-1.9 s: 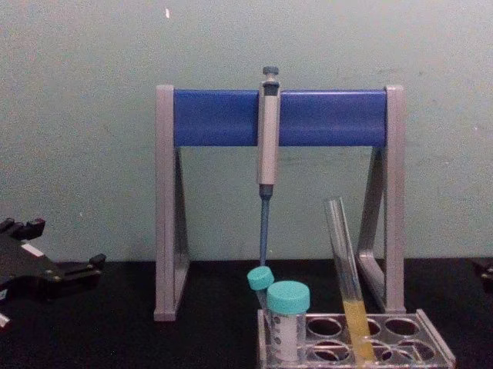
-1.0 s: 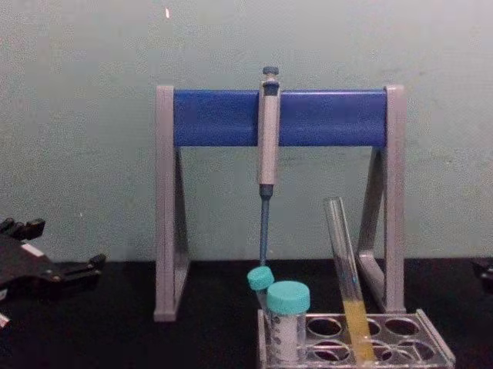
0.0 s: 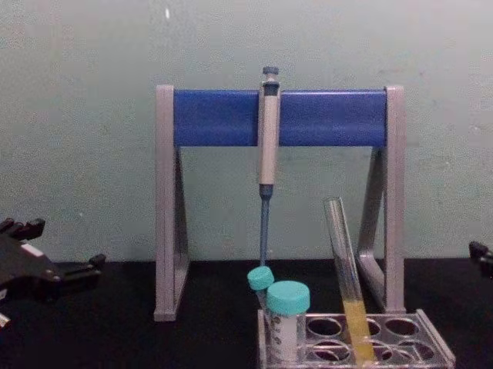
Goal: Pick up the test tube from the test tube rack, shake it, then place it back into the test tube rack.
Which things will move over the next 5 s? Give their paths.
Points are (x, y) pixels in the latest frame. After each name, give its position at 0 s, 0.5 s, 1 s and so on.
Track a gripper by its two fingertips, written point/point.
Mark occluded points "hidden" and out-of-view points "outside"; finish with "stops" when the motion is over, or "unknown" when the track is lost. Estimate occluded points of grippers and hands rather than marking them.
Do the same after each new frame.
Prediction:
glass test tube with yellow liquid: (350, 284) (350, 284) (350, 284) (350, 284) (350, 284) (350, 284) (350, 284) (350, 284) (350, 284) (351, 284) (357, 256)
robot's right gripper: (477, 250)/outside (436, 226)/(490, 192) (362, 225)/(410, 189) (322, 238)/(367, 201) (315, 246)/(359, 214) (314, 256)/(358, 227) (314, 258)/(358, 228) (315, 257)/(356, 229) (325, 249)/(346, 235) (332, 245)/(343, 238) (332, 244)/(343, 237)

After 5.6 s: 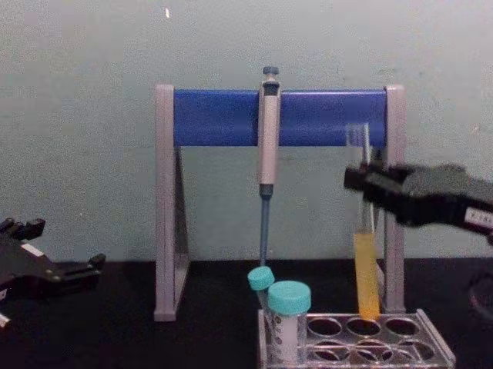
glass test tube with yellow liquid: (364, 222) (391, 167) (391, 168) (352, 182) (419, 192) (425, 173) (376, 162) (391, 190) (417, 187) (381, 165) (374, 172)
robot's right gripper: (350, 175)/(361, 170) (384, 118)/(396, 113) (384, 120)/(397, 115) (344, 131)/(355, 126) (406, 143)/(416, 137) (426, 123)/(438, 118) (369, 108)/(380, 105) (376, 133)/(384, 129) (412, 143)/(423, 137) (373, 113)/(385, 108) (362, 108)/(371, 107)

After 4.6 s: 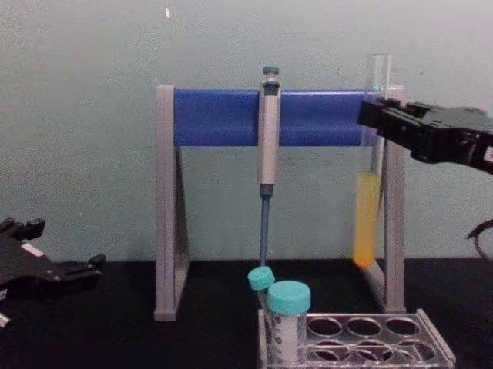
glass test tube with yellow liquid: (371, 161) (374, 175) (439, 188) (423, 166) (374, 157) (383, 173) (389, 190) (379, 211) (372, 228) (368, 236) (365, 250)
robot's right gripper: (365, 109)/(377, 106) (368, 111)/(377, 109) (424, 130)/(434, 125) (409, 118)/(421, 112) (366, 104)/(377, 100) (387, 122)/(396, 118) (386, 134)/(395, 130) (375, 159)/(385, 154) (367, 176)/(377, 171) (363, 186)/(372, 180) (358, 201)/(367, 195)

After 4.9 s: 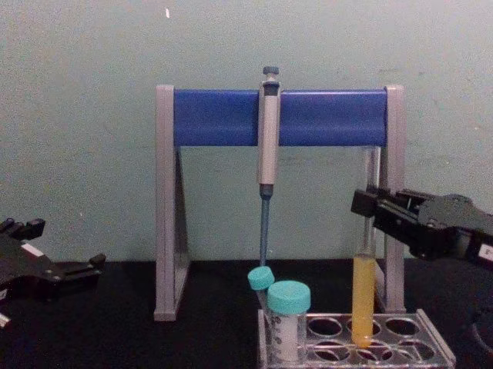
glass test tube with yellow liquid: (365, 247) (363, 264) (360, 277) (358, 283) (359, 285) (358, 285) (357, 285) stops
robot's right gripper: (359, 197)/(368, 192) (355, 215)/(365, 210) (351, 230)/(360, 224) (349, 239)/(358, 234) (349, 244)/(358, 239) (349, 245)/(358, 239) (346, 247)/(359, 239) (335, 252)/(367, 232) (334, 247)/(373, 222) (401, 174)/(457, 155) (463, 247)/outside

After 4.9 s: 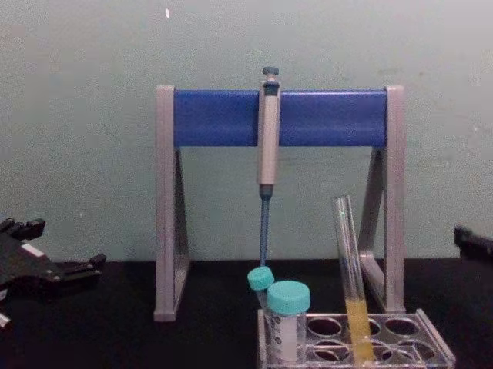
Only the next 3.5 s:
robot's right gripper: (460, 230)/outside (467, 264)/outside stops

